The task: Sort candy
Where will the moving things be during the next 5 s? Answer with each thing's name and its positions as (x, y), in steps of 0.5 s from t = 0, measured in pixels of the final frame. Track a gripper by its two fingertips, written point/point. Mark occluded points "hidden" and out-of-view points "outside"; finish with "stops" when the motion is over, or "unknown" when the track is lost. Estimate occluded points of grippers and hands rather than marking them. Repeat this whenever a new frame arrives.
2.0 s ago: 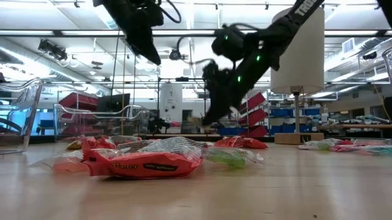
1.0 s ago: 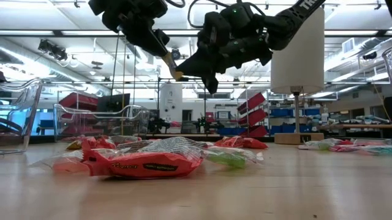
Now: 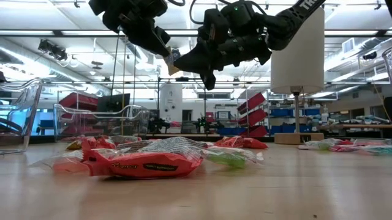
yellow wrapped candy: (171, 63) (156, 72) (141, 82) (128, 89) (115, 95) (102, 101) (93, 108) (93, 116) (86, 122) stops
robot's left gripper: (168, 55)/(168, 55) (154, 68)/(154, 68) (142, 75)/(142, 75) (128, 83)/(128, 83) (116, 87)/(116, 87) (100, 92)/(100, 92) (96, 97)/(96, 97) (97, 108)/(97, 108) (89, 115)/(89, 115) stops
robot's right gripper: (173, 63)/(173, 64) (175, 68)/(176, 71) (177, 78)/(178, 80) stops

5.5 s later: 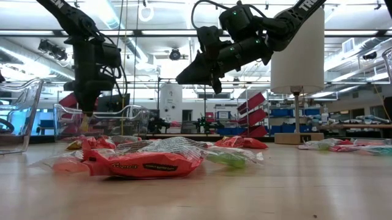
yellow wrapped candy: (85, 123) (84, 128) (82, 132) (81, 134) (80, 137) stops
robot's left gripper: (88, 115)/(90, 116) (91, 114)/(93, 115) (90, 114)/(93, 115) (102, 101)/(105, 101) (124, 86)/(127, 85) (134, 63)/(136, 60) (137, 59)/(138, 56) (139, 56)/(140, 52) (140, 53)/(140, 48) (140, 51)/(140, 46) (141, 50)/(140, 45)
robot's right gripper: (177, 78)/(178, 80) (177, 78)/(178, 80) (177, 78)/(178, 80) (181, 87)/(182, 89) (210, 118)/(211, 118) (232, 132)/(234, 133) (240, 137)/(241, 136) (249, 138)/(248, 135) (247, 140)/(244, 136) (248, 145)/(245, 141) (250, 146)/(249, 144)

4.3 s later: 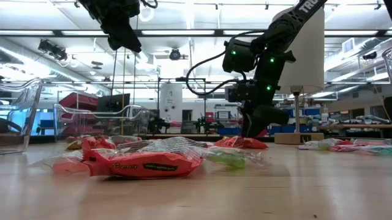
pink wrapped candy: hidden hidden hidden hidden (227, 102) (192, 43) (181, 8) hidden hidden hidden hidden
robot's left gripper: (140, 51)/(140, 47) (141, 50)/(141, 45) (141, 49)/(141, 45) (145, 47)/(144, 42) (150, 45)/(149, 40) (156, 20)/(151, 14) (167, 8)/(162, 1) outside outside outside outside
robot's right gripper: (248, 142)/(245, 138) (249, 146)/(247, 142) (250, 145)/(250, 145) (245, 138)/(245, 138) (224, 92)/(224, 92) (191, 25)/(191, 25) outside outside outside outside outside

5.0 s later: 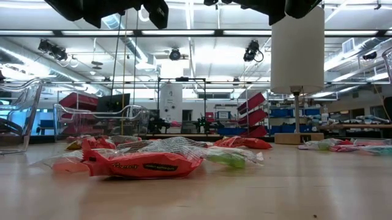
pink wrapped candy: hidden hidden hidden hidden (128, 71) (124, 78) (116, 88) (109, 98) (104, 108) (100, 118) (100, 118)
robot's left gripper: outside outside outside outside (134, 53)/(134, 53) (106, 83)/(106, 83) (90, 99)/(90, 99) (99, 95)/(99, 95) (99, 104)/(99, 104) (97, 110)/(97, 110) (96, 110)/(96, 110)
robot's right gripper: outside outside (183, 12)/(182, 13) (190, 37)/(189, 38) (189, 36)/(189, 38) (189, 36)/(189, 38) (189, 37)/(189, 38) (191, 41)/(190, 42) (194, 51)/(194, 52) stops

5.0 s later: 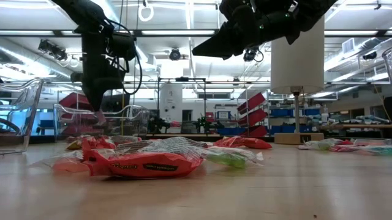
pink wrapped candy: (100, 118) (96, 119) (96, 120) (96, 120) (89, 128) (83, 135) stops
robot's left gripper: (96, 110)/(96, 110) (93, 112)/(93, 112) (93, 114)/(93, 114) (93, 114)/(93, 115) (92, 114)/(94, 115) (98, 109)/(100, 110) (127, 86)/(129, 87) (145, 64)/(147, 64) (149, 39)/(150, 38) (152, 26)/(154, 24) (150, 34)/(152, 32)
robot's right gripper: (194, 51)/(193, 52) (194, 51)/(193, 52) (194, 51)/(193, 52) (194, 51)/(193, 52) (194, 51)/(193, 52) (194, 55)/(194, 55) (208, 80)/(209, 81) (217, 90)/(218, 91) (219, 87)/(220, 88) (217, 108)/(218, 108) (225, 122)/(227, 120)

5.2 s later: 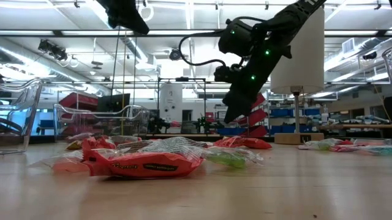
yellow wrapped candy: hidden hidden hidden hidden (229, 136) (213, 99) (186, 38) hidden hidden hidden hidden
robot's left gripper: (147, 33)/(148, 32) (135, 28)/(135, 27) (133, 29)/(134, 27) (132, 30)/(133, 28) (132, 29)/(133, 28) (145, 25)/(145, 23) (158, 22)/(157, 18) (153, 15)/(150, 10) outside outside outside
robot's right gripper: (225, 122)/(227, 120) (223, 131)/(226, 126) (227, 141)/(230, 136) (228, 144)/(231, 140) (228, 142)/(228, 142) (206, 100)/(206, 100) (174, 29)/(174, 29) outside outside outside outside

